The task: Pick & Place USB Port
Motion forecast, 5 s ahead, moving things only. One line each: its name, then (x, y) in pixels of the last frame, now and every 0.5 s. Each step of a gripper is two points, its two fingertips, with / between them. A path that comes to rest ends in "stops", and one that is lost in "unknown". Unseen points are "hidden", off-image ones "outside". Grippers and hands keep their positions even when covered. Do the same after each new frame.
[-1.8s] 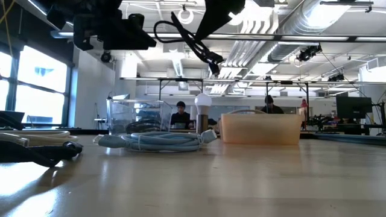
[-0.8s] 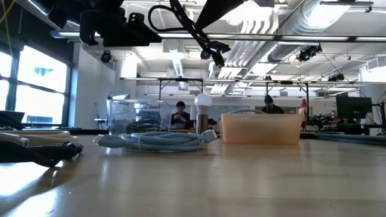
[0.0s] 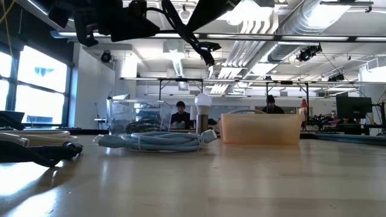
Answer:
thin black USB cable: (183, 31) (177, 49) (171, 68) (149, 68) (138, 89) (142, 110) (144, 119) stops
robot's left gripper: (158, 32)/(156, 33) (158, 31)/(158, 32) (151, 57)/(151, 58) (131, 56)/(131, 56) (128, 57)/(127, 63) (125, 50)/(123, 66) (115, 53)/(105, 65) (66, 76)/(42, 76) (44, 103)/(11, 100) (46, 119)/(9, 118) (48, 119)/(11, 118)
robot's right gripper: (188, 30)/(188, 30) (188, 30)/(189, 31) (192, 22)/(198, 20) (194, 23)/(200, 20) (196, 26)/(202, 24) (198, 29)/(203, 26) (203, 34)/(208, 32) (201, 32)/(207, 31) (201, 32)/(206, 32) (201, 32)/(206, 32) (181, 13)/(186, 15)

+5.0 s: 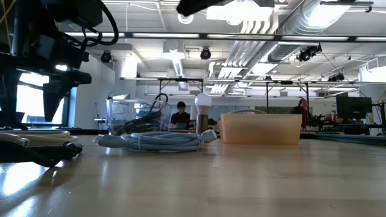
coiled white cable: (36, 139) (36, 139) (36, 139) (36, 139) (36, 139) (36, 139) (36, 139) (36, 138) (66, 76) (90, 22) (88, 5)
robot's left gripper: (48, 119)/(11, 118) (50, 119)/(15, 119) (54, 118)/(20, 119) (54, 118)/(20, 119) (56, 118)/(22, 119) (60, 117)/(27, 120) (71, 128)/(46, 137) (62, 143)/(59, 144) (94, 107)/(93, 107) (126, 10)/(125, 10) outside
robot's right gripper: (181, 13)/(186, 15) outside outside outside outside outside outside outside/(161, 4) (164, 4)/(167, 15) outside outside

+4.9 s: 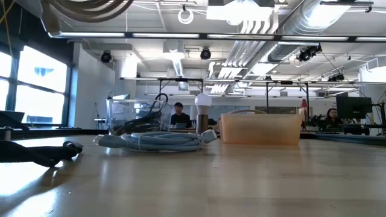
coiled white cable: (86, 4) (95, 12) (112, 17) (144, 19) (176, 21) (207, 46) (237, 76) (251, 93) (260, 107) (265, 115) (265, 115)
robot's left gripper: outside (148, 9)/(147, 9) (152, 10)/(151, 10) (160, 17)/(155, 19) (148, 35)/(136, 44) (131, 45)/(118, 54) (130, 46)/(118, 54) (128, 48)/(116, 56) (125, 55)/(112, 64) (119, 59)/(95, 64) (128, 87)/(106, 94)
robot's right gripper: outside outside outside outside (198, 1)/outside (225, 9)/(226, 8) (259, 65)/(260, 65) (261, 78)/(262, 77) (259, 82)/(265, 79) (239, 79)/(246, 76) (235, 63)/(239, 61)

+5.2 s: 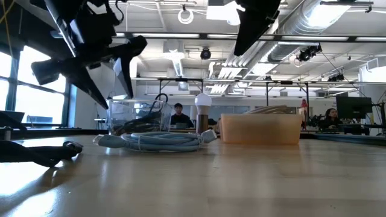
coiled blue-gray cable: (158, 142) (158, 142) (158, 142) (163, 137) (175, 125) (187, 113) (192, 68) (200, 54) (200, 52) (209, 49) (231, 69)
robot's left gripper: (131, 97)/(108, 107) (133, 105)/(109, 116) (144, 117)/(122, 127) (140, 126)/(118, 135) (138, 146)/(132, 148) (165, 122)/(160, 126) (169, 82)/(164, 86) (173, 68)/(168, 72) (174, 68)/(169, 72) (179, 54)/(169, 66) (156, 24)/(146, 43)
robot's right gripper: (237, 57)/(240, 55) (235, 50)/(239, 49) (235, 94)/(236, 90) (222, 89)/(224, 87) (213, 80)/(216, 79) (218, 47)/(220, 40) (244, 19)/(232, 9) (223, 23)/(213, 4) (212, 40)/(206, 26) (213, 33)/(212, 28) (230, 40)/(231, 35)

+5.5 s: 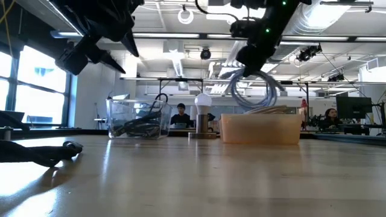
coiled blue-gray cable: (253, 89) (241, 69) (245, 87) (253, 113) stops
coiled black cable: (35, 153) (35, 153) (35, 153) (35, 153) (35, 153) (35, 153) (35, 153) (35, 153) (35, 153) (31, 153) (108, 73)
robot's left gripper: (137, 56)/(125, 71) (132, 65)/(119, 79) (126, 72)/(112, 85) (127, 71)/(112, 84) (121, 73)/(105, 85) (56, 105)/(20, 105) (30, 103)/outside (41, 114)/(4, 110) (34, 143)/outside (33, 153)/(30, 153) (126, 46)/(126, 46)
robot's right gripper: (248, 75)/(249, 73) (236, 54)/(238, 53) (241, 70)/(242, 71) (248, 97)/(253, 98) (236, 76)/(244, 76) (231, 49)/(237, 53) (233, 36)/(238, 40) (238, 23)/(240, 30) (243, 14)/(244, 22) (244, 13)/(244, 21) outside/(244, 8)

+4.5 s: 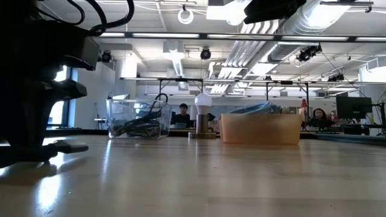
coiled black cable: (31, 153) (108, 73) (146, 61) (145, 91) (141, 112) (141, 118) stops
robot's left gripper: (33, 153)/(30, 153) (126, 46)/(126, 46) (164, 53)/(164, 53) (147, 91)/(147, 91) (143, 96)/(143, 97) (141, 91)/(140, 92) (158, 55)/(158, 55) (131, 23)/(131, 23) (83, 18)/(83, 18) (80, 16)/(80, 16) (86, 39)/(86, 39)
robot's right gripper: (244, 13)/(244, 21) outside/(244, 8) outside/(247, 8) (257, 16)/(255, 24) (254, 14)/(252, 23) (248, 18)/(250, 25) (247, 21)/(246, 32) (251, 46)/(251, 46) (290, 20)/(290, 20) outside (314, 10)/(314, 10)

